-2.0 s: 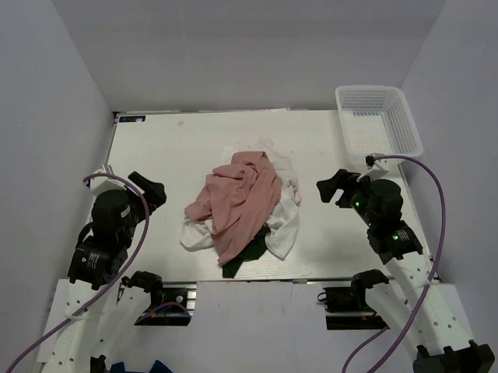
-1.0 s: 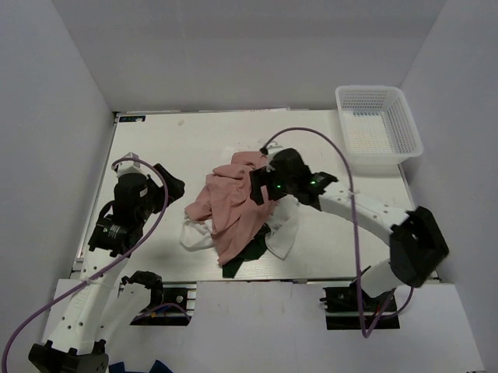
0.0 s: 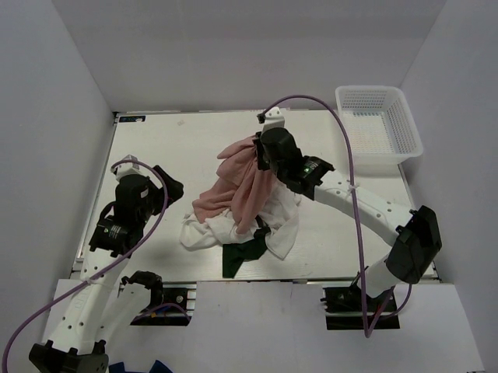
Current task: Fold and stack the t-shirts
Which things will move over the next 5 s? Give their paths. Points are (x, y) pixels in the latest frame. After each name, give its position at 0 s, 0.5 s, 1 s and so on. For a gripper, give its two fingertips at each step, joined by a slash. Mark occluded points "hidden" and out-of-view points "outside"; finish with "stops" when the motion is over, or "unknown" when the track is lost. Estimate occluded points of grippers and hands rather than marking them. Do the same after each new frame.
pink t-shirt: (240, 186) (238, 171) (247, 151) (303, 96) (343, 98) (324, 127) (324, 130) (324, 130) (327, 126) (355, 107) (384, 105)
robot's left gripper: (159, 198)/(181, 184) (160, 201)/(182, 186) (156, 192)/(178, 176) (141, 160)/(165, 143) (135, 156)/(157, 141) (136, 151)/(158, 137) (136, 152)/(158, 138) (140, 150)/(162, 136) (141, 151)/(162, 136) (142, 150)/(163, 135) (145, 147)/(166, 133)
robot's right gripper: (258, 151)/(260, 151) (257, 134)/(258, 133) (262, 110)/(263, 110) (325, 52)/(326, 52) (355, 69)/(356, 69) (338, 104)/(346, 108) (325, 87)/(348, 93) (320, 90)/(347, 91) (340, 117)/(346, 118) (370, 74)/(372, 75) (396, 86)/(409, 90)

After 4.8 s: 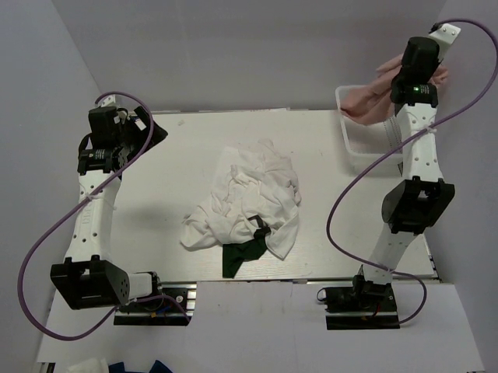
pink t-shirt: (390, 90) (375, 131) stops
white t-shirt with black print: (244, 206) (244, 206) (244, 206) (263, 169) (292, 113) (263, 126) (248, 184) (240, 216) (240, 216) (238, 211) (244, 186)
green and white Charlie Brown t-shirt: (256, 214) (256, 214) (256, 214) (271, 189) (294, 146) (262, 168) stops
robot's left gripper: (144, 147)/(165, 132) (146, 146)/(167, 132) (145, 152)/(167, 139) (146, 158)/(168, 145) (146, 154)/(168, 141) (146, 153)/(167, 139) (143, 159)/(165, 145) (144, 168)/(166, 153) (146, 198)/(168, 182) (144, 202)/(167, 185) (142, 194)/(165, 178)
robot's right gripper: (417, 72)/(420, 73) (338, 101)/(362, 103) (267, 178)/(286, 169) (280, 175)/(280, 175) (302, 66)/(302, 66) (277, 44)/(277, 44) (268, 96)/(289, 86) (255, 180)/(274, 163) (238, 255)/(245, 232) (239, 232)/(239, 232) (233, 155)/(233, 155)

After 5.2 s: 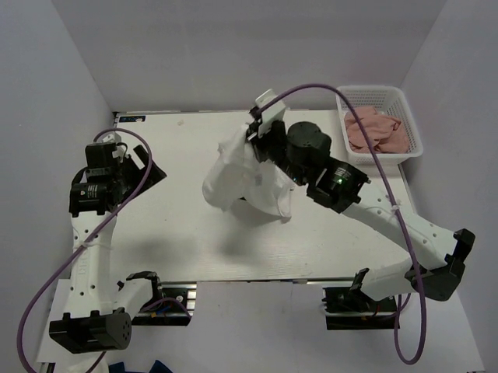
white t-shirt with black print: (249, 173) (288, 129) (326, 88) (367, 82) (377, 125) stops
robot's left gripper: (141, 189)/(165, 174) (142, 180)/(165, 165) (144, 172)/(167, 157) (149, 162)/(170, 148) (156, 149)/(176, 137) (154, 136)/(176, 129) (154, 141)/(175, 134) (144, 136)/(164, 130) (156, 148)/(175, 141) (185, 165)/(204, 160) (205, 180)/(225, 177)
robot's right gripper: (245, 128)/(245, 128) (295, 45)/(295, 45) (345, 5)/(345, 5) (418, 15)/(418, 15) (380, 96)/(380, 96) (362, 113)/(383, 123) (361, 105)/(382, 114) (340, 95)/(363, 98) (274, 107)/(296, 99) (269, 153)/(288, 146) (275, 150)/(276, 150)

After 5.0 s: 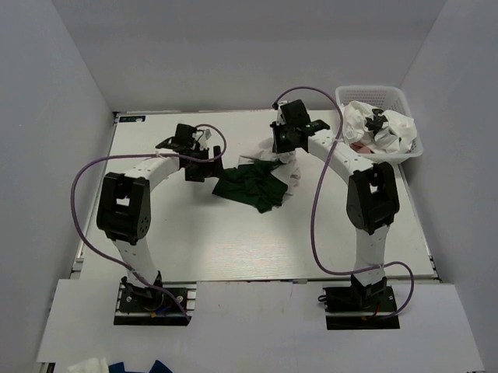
green and white Charlie Brown t-shirt: (260, 175) (260, 176) (259, 174) (249, 172) (225, 174) (211, 173) (220, 154) (230, 136) (247, 150) (240, 233) (241, 235)
robot's left gripper: (205, 180)/(225, 177) (225, 193)/(228, 193) (221, 175)/(221, 175) (214, 155)/(214, 155) (194, 115)/(194, 115) (197, 116)/(197, 116) (182, 116)/(182, 116) (105, 78)/(105, 78) (44, 66)/(44, 66) (182, 146)/(191, 142) (172, 162)/(196, 150)
robot's right gripper: (275, 150)/(276, 150) (269, 155)/(290, 153) (282, 180)/(304, 177) (283, 167)/(283, 167) (289, 137)/(314, 131) (253, 195)/(270, 183) (255, 184)/(255, 184) (348, 98)/(348, 98) (445, 80)/(445, 80) (311, 169)/(329, 167) (269, 177)/(290, 166)

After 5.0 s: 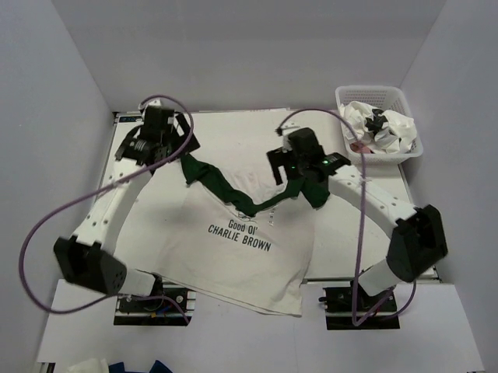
green and white Charlie Brown t-shirt: (241, 235) (241, 235) (244, 231) (250, 220) (244, 198) (230, 173) (230, 173) (229, 172) (229, 169) (245, 148) (281, 154)
robot's left gripper: (171, 157)/(195, 145) (185, 236)/(207, 223) (183, 248)/(206, 236) (177, 235)/(201, 226) (181, 158)/(202, 151) (170, 118)/(190, 108) (180, 217)/(202, 204) (190, 250)/(209, 240) (198, 233)/(198, 233) (167, 118)/(167, 118) (62, 78)/(62, 78)
robot's right gripper: (273, 176)/(295, 166) (242, 208)/(257, 193) (251, 180)/(251, 180) (289, 122)/(302, 121) (293, 154)/(317, 152) (307, 181)/(332, 182) (316, 199)/(337, 198) (316, 181)/(317, 180) (323, 177)/(324, 177) (362, 118)/(362, 118) outside

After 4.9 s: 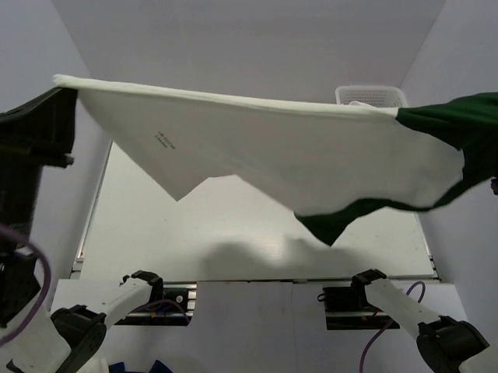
green and white Charlie Brown t-shirt: (284, 149) (257, 194) (247, 215) (249, 215) (249, 214) (249, 212) (249, 209) (247, 198) (246, 188) stops
robot's left gripper: (69, 76)/(69, 76) (120, 67)/(120, 67) (150, 163)/(171, 153) (170, 154)/(192, 144) (174, 185)/(196, 177) (167, 185)/(189, 178) (168, 178)/(189, 170) (170, 157)/(191, 150) (167, 135)/(187, 127) (137, 200)/(157, 184) (145, 233)/(160, 217)
robot's right gripper: outside (370, 66)/(370, 66) (289, 144)/(311, 142) (282, 152)/(303, 153) (271, 146)/(290, 149) (272, 106)/(293, 106) (297, 172)/(319, 172) (289, 157)/(309, 157) (289, 120)/(311, 117) (273, 180)/(296, 169) (267, 230)/(286, 212)

